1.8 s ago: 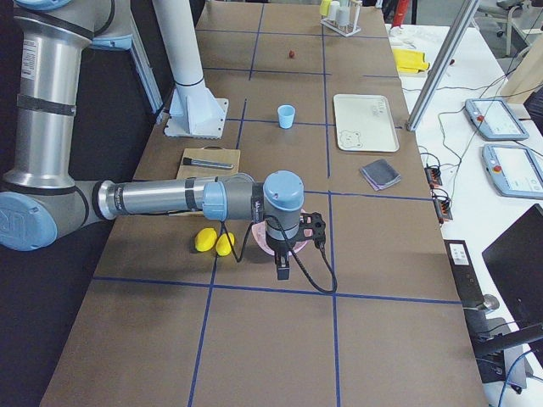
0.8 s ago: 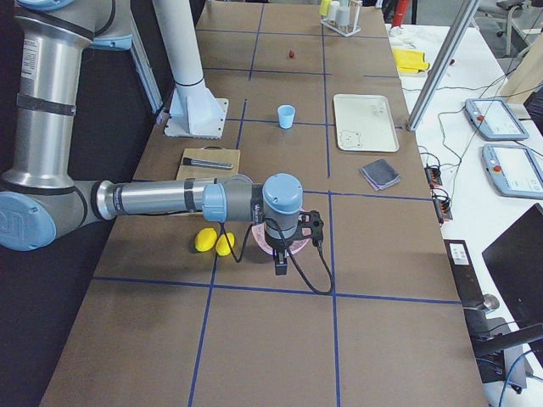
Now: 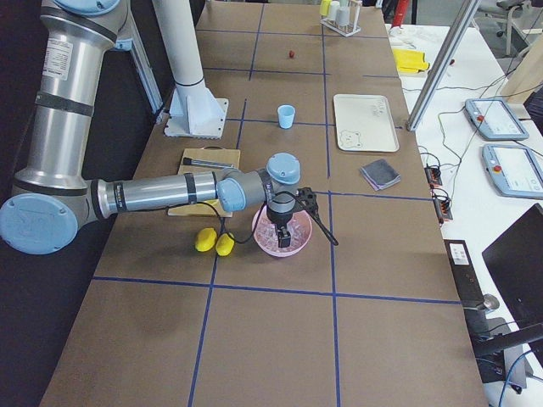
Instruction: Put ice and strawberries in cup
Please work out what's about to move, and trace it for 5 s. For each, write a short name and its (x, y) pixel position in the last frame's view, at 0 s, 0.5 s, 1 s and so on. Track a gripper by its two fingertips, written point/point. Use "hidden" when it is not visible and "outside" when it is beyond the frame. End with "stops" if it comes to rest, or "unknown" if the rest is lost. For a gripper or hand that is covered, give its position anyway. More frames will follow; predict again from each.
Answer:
clear ice cube: hidden hidden (283, 241) (283, 241) (283, 241) (283, 241) (282, 236) (280, 225) (280, 197) (282, 153) (283, 109)
robot's right gripper: (274, 223)/(281, 245) (269, 222)/(277, 241) (267, 225)/(276, 243) (267, 229)/(274, 246) (270, 227)/(277, 242) (271, 227)/(277, 242) (272, 232)/(276, 240) (274, 228)/(276, 233) (275, 192)/(277, 197) (280, 131)/(281, 136) (284, 103)/(284, 107)

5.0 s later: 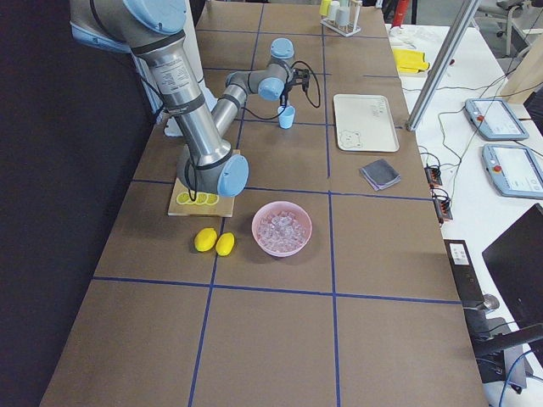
robot's right gripper: (284, 102)/(284, 107) (286, 100)/(286, 104) (287, 96)/(286, 108) (286, 95)/(285, 112) (292, 117)/(290, 135) (297, 155)/(295, 174) (297, 186)/(293, 206) (295, 204)/(290, 223) (291, 206)/(286, 225) (287, 210)/(282, 228) (285, 213)/(280, 229)

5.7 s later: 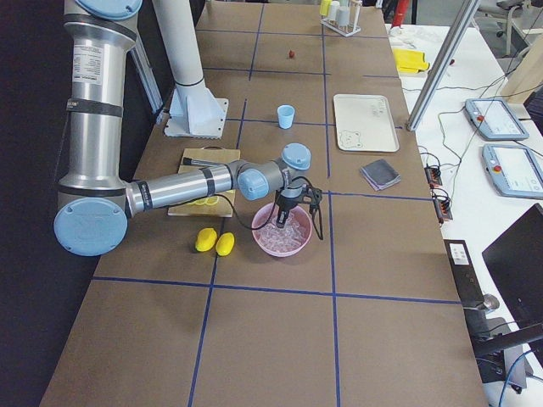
clear ice cube: (281, 226) (281, 222) (281, 208) (293, 170) (290, 137) (287, 106) (283, 106) hidden hidden hidden hidden
robot's right gripper: (283, 217)/(280, 227) (282, 217)/(280, 224) (283, 201)/(281, 208) (295, 163)/(293, 170) (293, 118)/(291, 124) (291, 100)/(288, 105) (287, 99)/(285, 106) (289, 94)/(283, 108) (291, 120)/(285, 138) (291, 171)/(290, 191) (286, 206)/(288, 227)

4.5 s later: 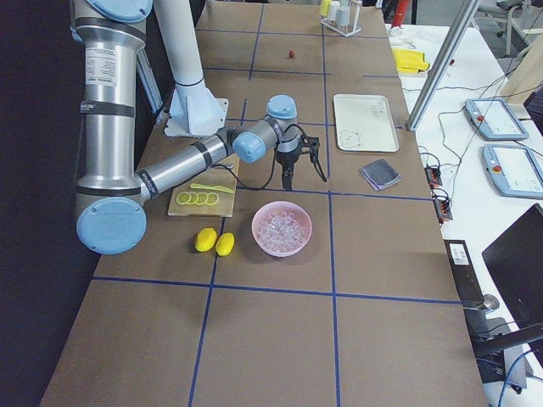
clear ice cube: (290, 236) hidden hidden hidden (290, 236) (290, 236) (290, 236) (291, 222) (292, 179) (292, 137) (287, 116)
robot's right gripper: (292, 167)/(289, 186) (286, 204)/(288, 225) (289, 221)/(292, 241) (290, 213)/(292, 233) (289, 214)/(290, 234) (289, 220)/(290, 239) (290, 228)/(290, 235) (290, 225)/(290, 230) (296, 186)/(296, 191) (295, 125)/(294, 129) (291, 97)/(290, 101)

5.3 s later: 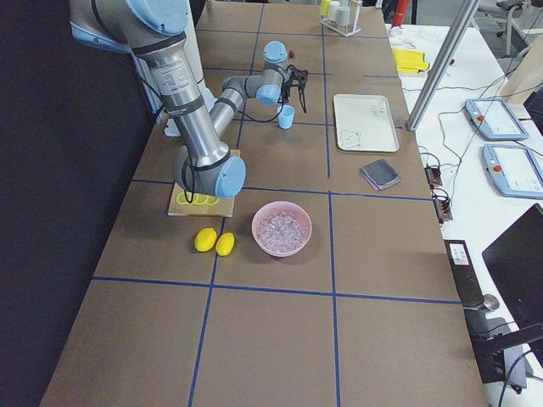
red strawberry: (292, 54) (292, 54) hidden hidden hidden hidden (292, 54) (292, 54) (291, 54) (290, 59) (288, 65)
robot's left gripper: outside outside outside (291, 4)/(289, 11) (295, 33)/(294, 42) (295, 46)/(294, 56) (295, 51)/(295, 59) (293, 50)/(293, 57) (291, 51)/(291, 56) (292, 51)/(292, 54) (296, 54)/(296, 56)
robot's right gripper: (288, 96)/(287, 101) (288, 95)/(285, 103) (289, 92)/(286, 105) (296, 95)/(290, 112) (304, 126)/(300, 148) (302, 141)/(301, 163) (302, 140)/(301, 162) (302, 139)/(300, 161) (301, 139)/(300, 161) (301, 139)/(299, 161) (299, 146)/(297, 169)

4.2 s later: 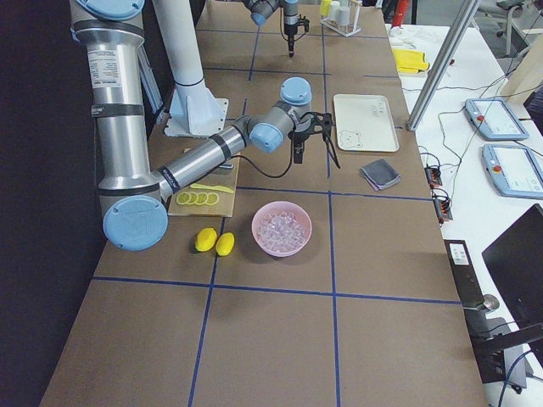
red strawberry: (291, 54) (289, 61) (288, 68) (287, 71) hidden hidden hidden hidden hidden hidden hidden
robot's left gripper: (292, 52)/(291, 55) (293, 50)/(293, 53) (294, 60)/(295, 62) (281, 83)/(281, 85) (283, 99)/(283, 101) (283, 102)/(283, 105) (286, 94)/(287, 102) (294, 59)/(292, 69) (304, 15)/(297, 25) outside outside
robot's right gripper: (301, 139)/(300, 161) (300, 139)/(299, 162) (297, 151)/(296, 174) (295, 158)/(294, 182) (295, 158)/(293, 182) (295, 158)/(293, 182) (294, 161)/(293, 185) (298, 201)/(300, 227) (301, 240)/(307, 268) (301, 247)/(309, 277) (293, 252)/(299, 282)

